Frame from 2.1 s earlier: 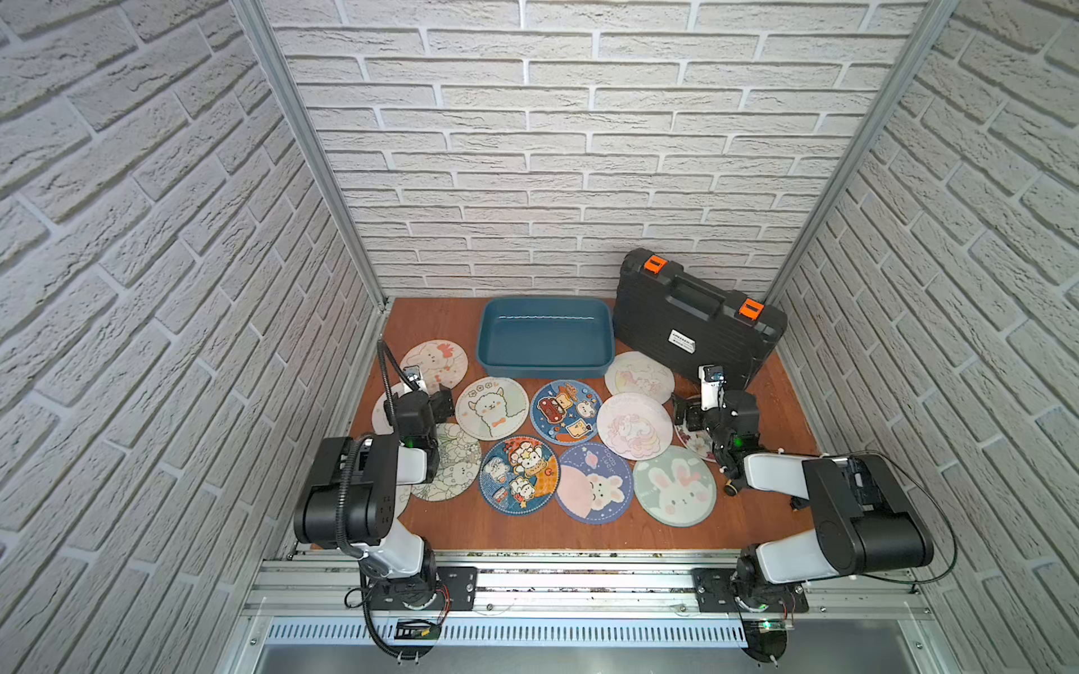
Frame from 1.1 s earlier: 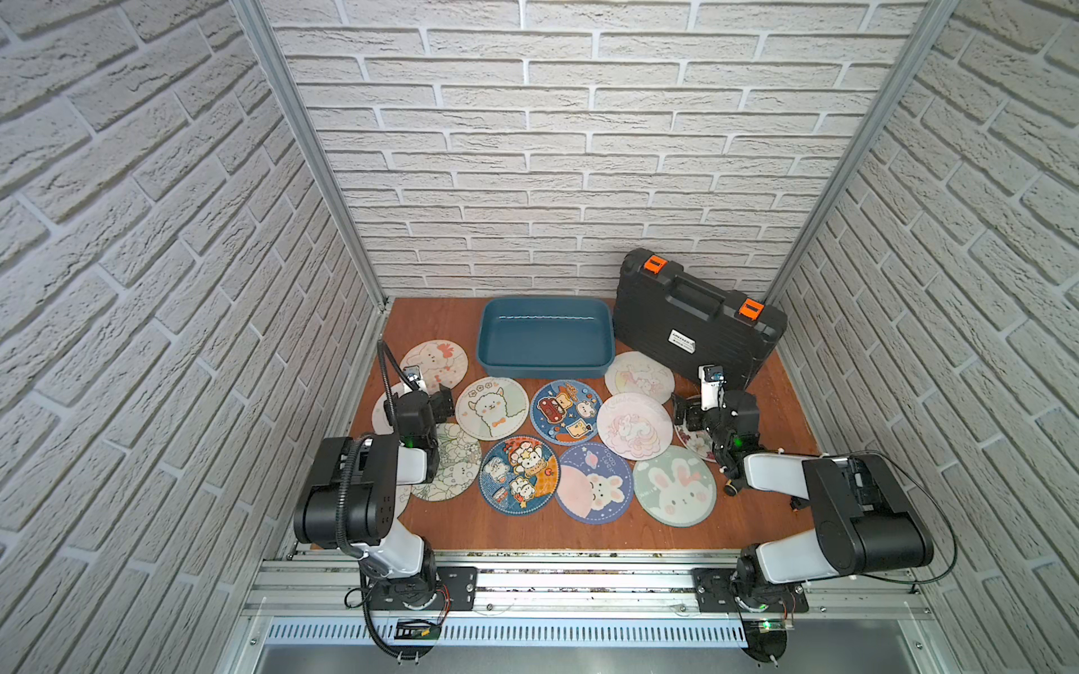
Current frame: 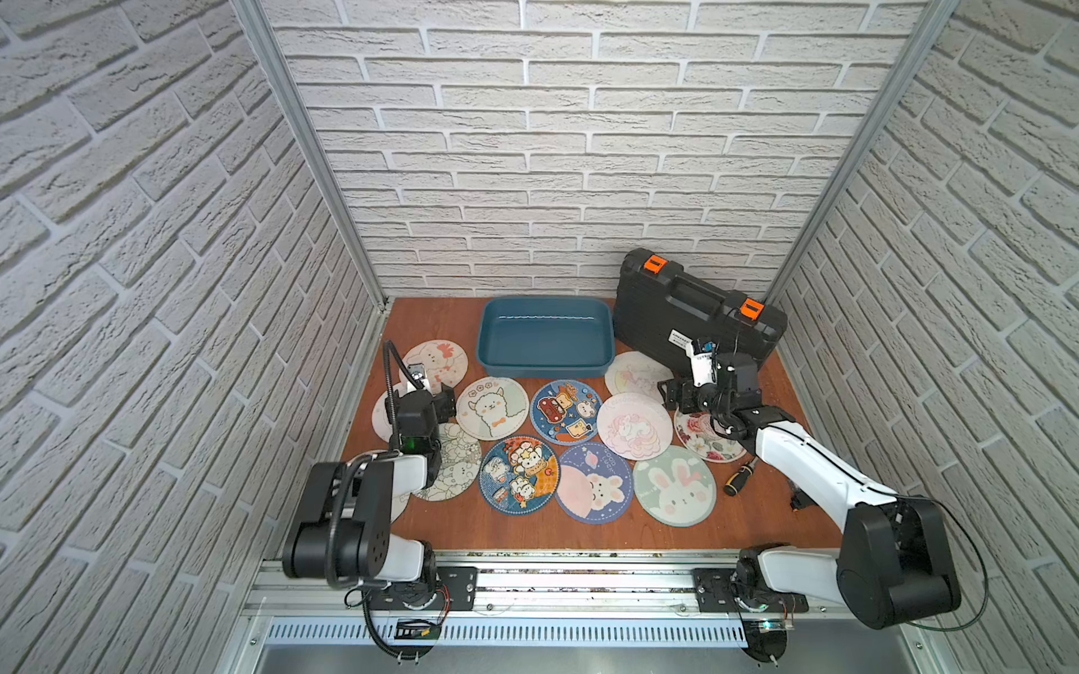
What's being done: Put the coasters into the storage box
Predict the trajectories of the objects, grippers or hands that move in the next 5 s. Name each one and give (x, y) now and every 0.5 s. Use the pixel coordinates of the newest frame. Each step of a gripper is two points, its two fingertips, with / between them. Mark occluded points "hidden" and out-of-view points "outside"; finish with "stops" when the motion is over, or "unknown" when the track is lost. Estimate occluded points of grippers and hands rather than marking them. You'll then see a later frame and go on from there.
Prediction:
blue and orange cartoon coaster: (519, 475) (519, 475) (519, 475) (519, 475) (518, 476) (516, 477) (517, 469) (519, 445) (522, 371) (529, 336) (539, 327)
left gripper: (433, 388)/(454, 389) (472, 374)/(489, 382) (513, 417)/(523, 430) (524, 442)/(533, 455) (524, 445)/(533, 457) (524, 447)/(533, 458) (523, 440)/(532, 452) (521, 421)/(529, 435) (499, 402)/(507, 416) (502, 398)/(510, 413) (506, 396)/(514, 411)
right gripper: (659, 386)/(664, 409) (636, 404)/(646, 426) (588, 432)/(602, 451) (551, 454)/(565, 471) (541, 456)/(554, 471) (537, 458)/(547, 470) (536, 454)/(543, 460) (536, 430)/(543, 436) (541, 368)/(548, 375) (540, 337)/(545, 344) (550, 334)/(554, 340)

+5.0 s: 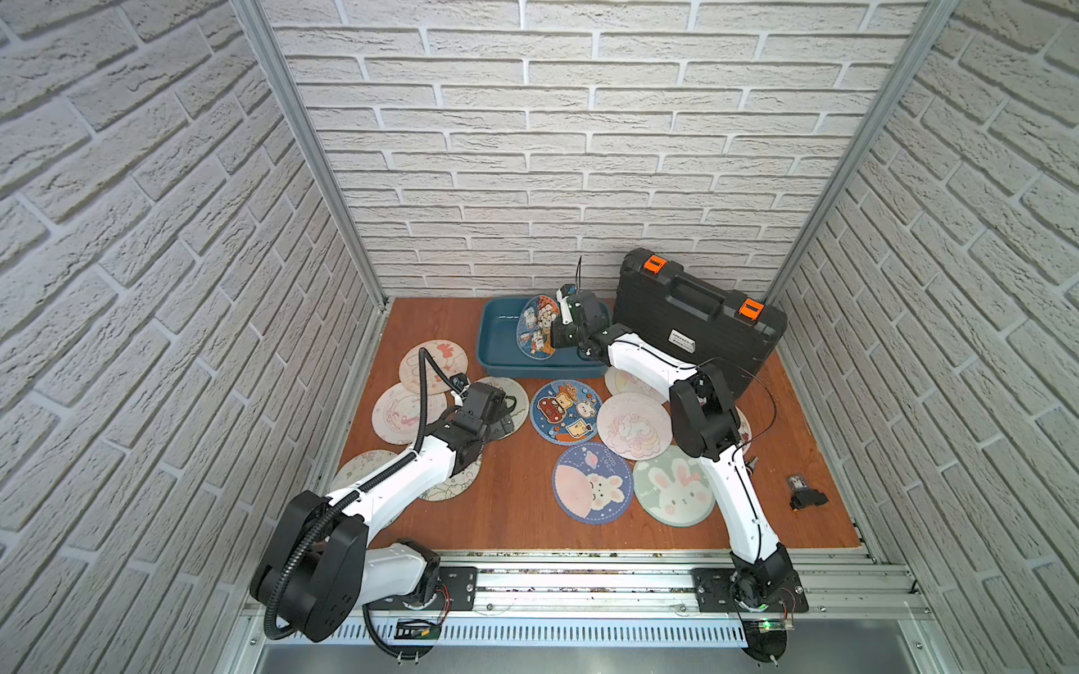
purple bunny coaster: (593, 482) (593, 482) (593, 482) (593, 482) (593, 482) (593, 482) (593, 482) (592, 482) (591, 482) (589, 465) (580, 420)
left gripper: (506, 396)/(514, 411) (507, 395)/(516, 410) (510, 396)/(519, 411) (528, 404)/(534, 421) (555, 419)/(558, 439) (574, 439)/(574, 460) (587, 448)/(587, 467) (590, 450)/(590, 469) (586, 451)/(584, 471) (581, 452)/(578, 472) (568, 448)/(565, 467)
right gripper: (551, 334)/(555, 340) (560, 338)/(563, 345) (570, 342)/(574, 354) (589, 350)/(594, 368) (608, 415)/(615, 433) (620, 451)/(631, 468) (618, 464)/(630, 479) (612, 467)/(622, 478) (609, 469)/(617, 477) (604, 453)/(610, 460) (591, 411)/(596, 418)

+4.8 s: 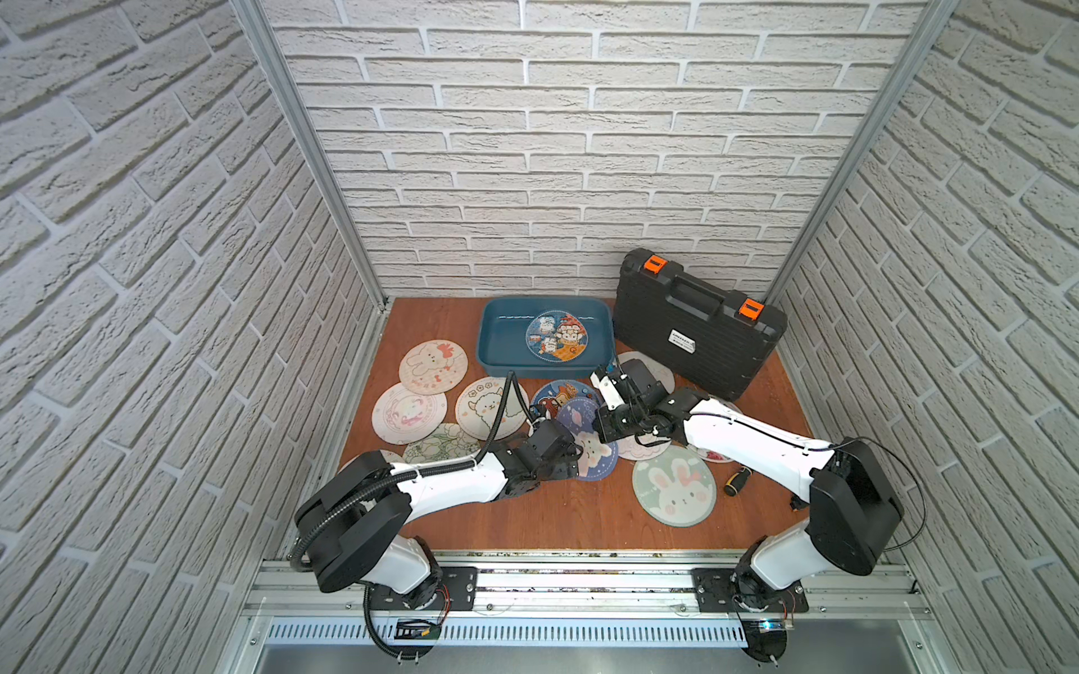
purple bunny coaster: (587, 440) (570, 391) (538, 347) (531, 332) (555, 335) (565, 339) stops
left gripper: (578, 452)/(575, 472) (553, 443)/(551, 460) (551, 438)/(550, 455) (543, 438)/(543, 455) (537, 438)/(537, 454) (534, 436)/(534, 453) (535, 436)/(535, 453) (538, 435)/(538, 452) (549, 431)/(549, 448) (569, 423)/(569, 442) (573, 422)/(573, 440)
right gripper: (599, 428)/(604, 435) (580, 386)/(585, 393) (551, 350)/(556, 357) (543, 335)/(548, 342) (549, 340)/(554, 346) (559, 344)/(563, 351) (565, 345)/(570, 357) (576, 349)/(582, 366) (584, 372)/(592, 390) (585, 401)/(595, 418) (579, 400)/(588, 415)

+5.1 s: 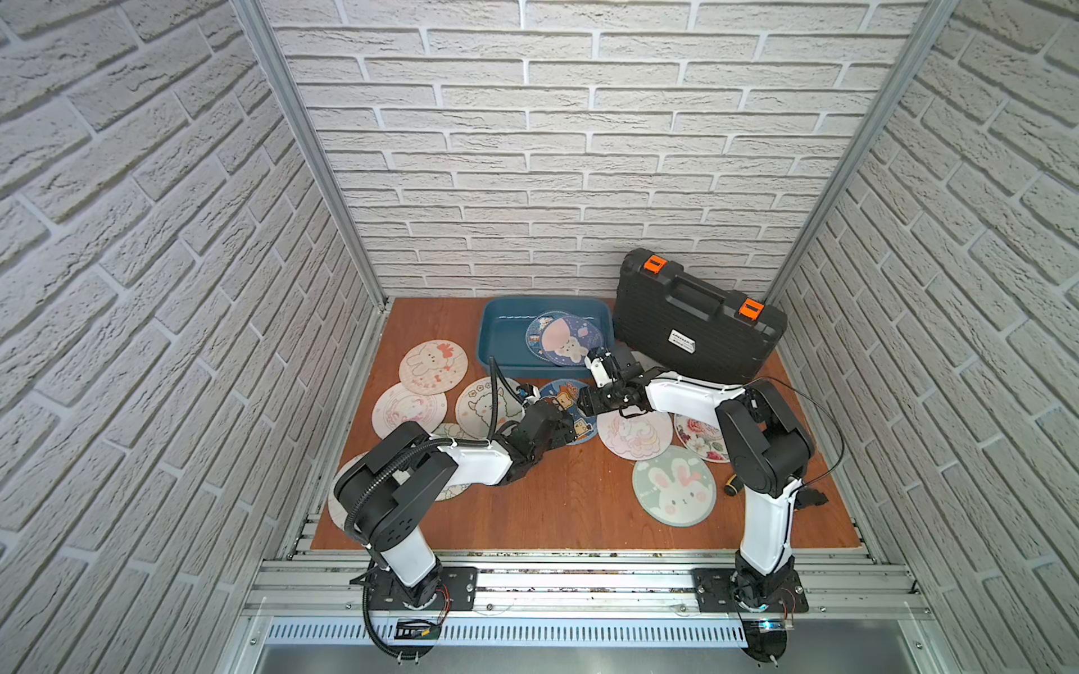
blue coaster with brown cartoons: (566, 411) (566, 411) (566, 411) (565, 412) (565, 417) (568, 412) (559, 367) (546, 333) (548, 330) (555, 334) (558, 337)
left gripper: (573, 421)/(573, 440) (573, 421)/(573, 440) (572, 421)/(572, 440) (572, 423)/(572, 441) (570, 427)/(570, 446) (552, 431)/(554, 448) (536, 429)/(543, 451) (527, 427)/(537, 454) (522, 426)/(533, 456) stops
right gripper: (578, 399)/(587, 415) (577, 398)/(585, 413) (579, 398)/(586, 409) (580, 400)/(587, 409) (577, 404)/(584, 412) (575, 398)/(582, 406) (568, 360)/(575, 368) (553, 336)/(558, 344) (554, 334)/(559, 342) (560, 336)/(564, 345) (568, 333)/(571, 346)

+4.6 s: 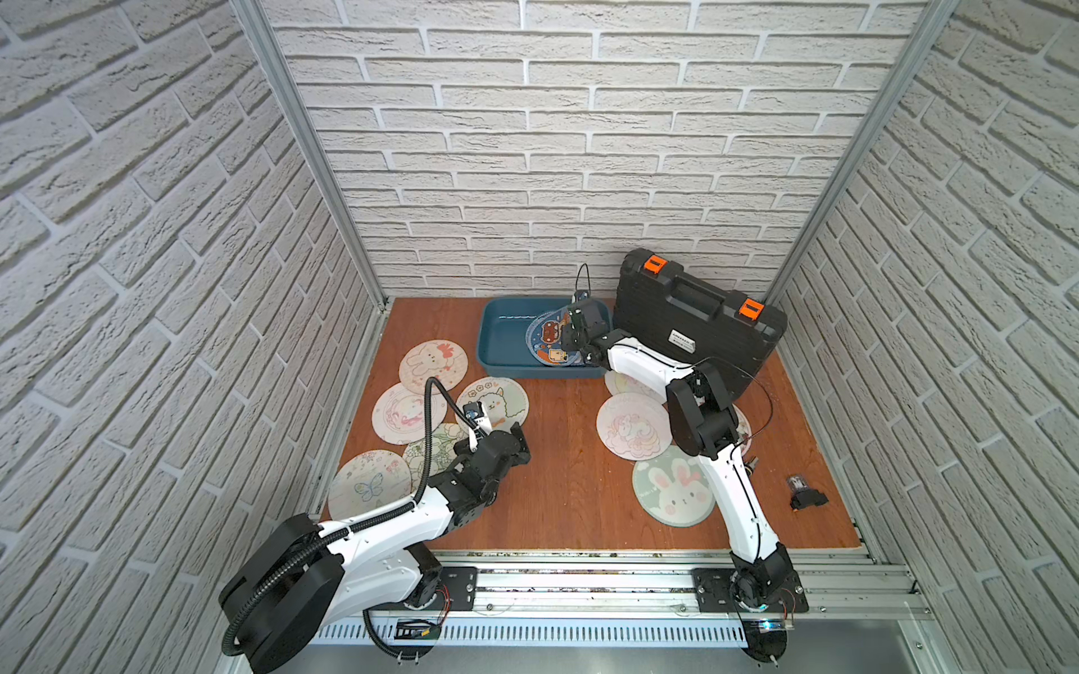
left gripper: (516, 426)/(528, 458) (514, 427)/(526, 458) (513, 428)/(525, 458) (540, 425)/(548, 454) (575, 421)/(579, 449) (610, 418)/(609, 443) (627, 421)/(624, 447) (632, 423)/(627, 447) (625, 423)/(621, 448) (618, 423)/(615, 449) (610, 423)/(609, 450)
right gripper: (561, 337)/(565, 345) (569, 332)/(572, 346) (577, 328)/(580, 347) (596, 345)/(600, 365) (618, 367)/(622, 387) (641, 389)/(644, 409) (658, 399)/(656, 420) (659, 418)/(656, 433) (654, 414)/(652, 427) (649, 410)/(649, 421) (644, 406)/(646, 415)

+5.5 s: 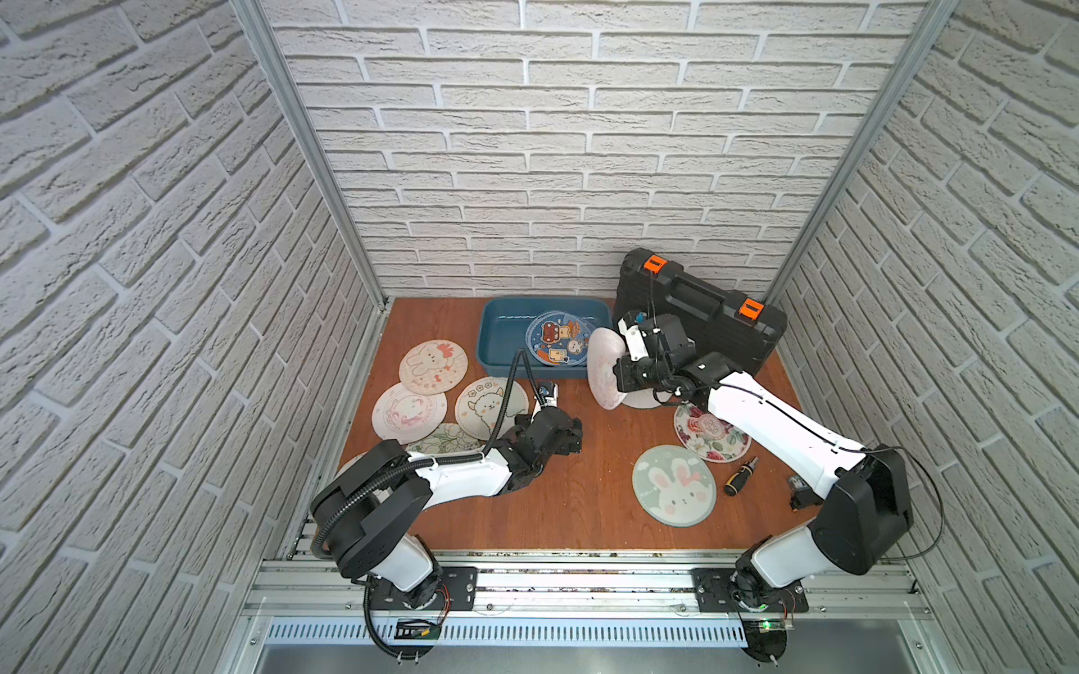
pale pink coaster: (607, 369) (572, 334) (550, 332) (553, 334) stops
left gripper: (580, 423)/(580, 450) (563, 426)/(565, 455) (560, 425)/(561, 455) (555, 426)/(558, 457) (551, 426)/(555, 458) (551, 426)/(556, 458) (572, 424)/(572, 453) (604, 418)/(601, 445) (629, 414)/(623, 439) (638, 411)/(632, 436) (639, 408)/(634, 433)
right gripper: (615, 371)/(619, 379) (580, 337)/(583, 345) (555, 335)/(558, 344) (563, 337)/(565, 345) (566, 339)/(568, 349) (570, 337)/(572, 356) (595, 338)/(599, 358) (637, 366)/(638, 386) (665, 387)/(661, 404) stops

